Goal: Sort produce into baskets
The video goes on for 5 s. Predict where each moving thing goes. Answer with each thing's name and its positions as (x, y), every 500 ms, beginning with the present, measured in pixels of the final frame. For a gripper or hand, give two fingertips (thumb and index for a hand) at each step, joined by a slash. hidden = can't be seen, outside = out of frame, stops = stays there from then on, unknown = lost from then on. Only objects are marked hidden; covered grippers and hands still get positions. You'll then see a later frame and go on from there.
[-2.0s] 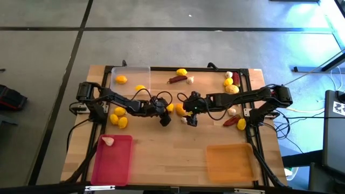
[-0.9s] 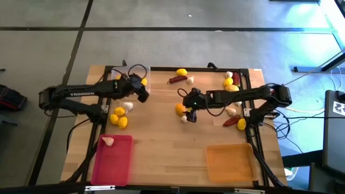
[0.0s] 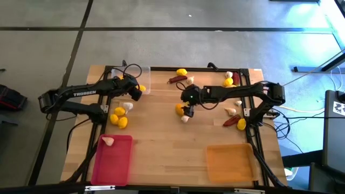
orange-yellow lemon: (181, 109) (181, 109) (180, 109) (180, 108) (178, 108) (176, 104) (171, 102) (168, 102) stops
robot's left gripper: (130, 85)/(134, 88) (128, 84)/(135, 88) (134, 85)/(140, 90) (143, 90)/(149, 95) (147, 91)/(153, 97) (156, 96)/(159, 103) (164, 98)/(165, 107) (166, 100)/(167, 108) stops
robot's right gripper: (181, 108)/(184, 97) (180, 108)/(185, 99) (180, 111)/(185, 103) (180, 114)/(185, 106) (180, 111)/(182, 106) (179, 107)/(180, 102) (172, 106)/(173, 100) (169, 107)/(169, 101) stops

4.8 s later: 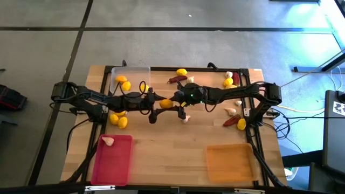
orange-yellow lemon: (167, 104) (166, 104) (163, 101) (149, 89) (140, 84) hidden hidden hidden hidden hidden hidden
robot's left gripper: (167, 100)/(168, 109) (167, 101)/(168, 108) (165, 98)/(166, 106) (149, 85)/(153, 92) (133, 80)/(139, 83) (131, 82)/(138, 85) (132, 84)/(139, 88) (132, 82)/(140, 87) (137, 83)/(143, 89) (142, 88)/(147, 95) (148, 97)/(151, 105)
robot's right gripper: (167, 107)/(168, 101) (168, 109)/(168, 99) (176, 109)/(178, 98) stops

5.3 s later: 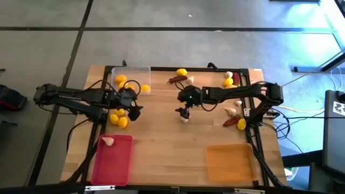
yellow lemon: (123, 122) (123, 122) (123, 122) (123, 122) (123, 122) (125, 121) hidden (139, 86) (141, 80) (144, 79) (144, 80)
robot's left gripper: (137, 100)/(142, 108) (126, 114)/(132, 120) (121, 118)/(128, 125) (120, 120)/(127, 127) (121, 121)/(125, 126) (129, 118)/(133, 124) (134, 98)/(138, 104) (137, 83)/(142, 89) (139, 78)/(145, 82) (142, 76)/(148, 80) (143, 77)/(149, 80)

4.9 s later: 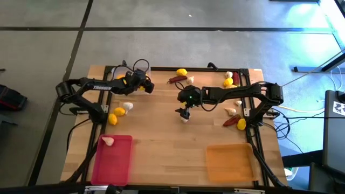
robot's left gripper: (143, 77)/(148, 80) (144, 77)/(149, 81) (144, 77)/(149, 81) (143, 77)/(150, 82) (138, 79)/(145, 86) (132, 97)/(139, 104) (127, 106)/(134, 112) (123, 107)/(131, 113) (129, 105)/(136, 111) (125, 106)/(131, 114) (127, 105)/(131, 114)

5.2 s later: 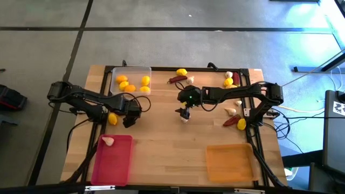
robot's left gripper: (126, 107)/(129, 116) (136, 106)/(139, 115) (137, 106)/(141, 115) (135, 107)/(140, 115) (134, 108)/(138, 116) (135, 110)/(137, 116) (134, 117)/(136, 124) (128, 135)/(130, 142) (120, 142)/(123, 149) (115, 138)/(118, 144) (113, 137)/(118, 146)

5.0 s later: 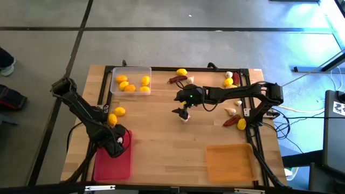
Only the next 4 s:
person's hand: outside outside outside outside (33, 3)/(36, 6) (95, 1)/(98, 4) (156, 1)/(160, 3) (223, 6)/(226, 11) (277, 20)/(281, 26)
robot's left gripper: (113, 137)/(118, 146) (117, 136)/(120, 145) (132, 131)/(133, 141) (143, 129)/(144, 139) (150, 123)/(152, 133) (153, 124)/(155, 134) (154, 124)/(156, 134) (156, 125)/(158, 135) (159, 120)/(161, 131)
robot's right gripper: (172, 111)/(174, 100) (180, 108)/(182, 97) (187, 107)/(190, 96) (192, 119)/(193, 108) (191, 122)/(191, 111) (189, 123)/(188, 117) (188, 122)/(187, 118) (187, 119)/(187, 119) (184, 110)/(184, 110)

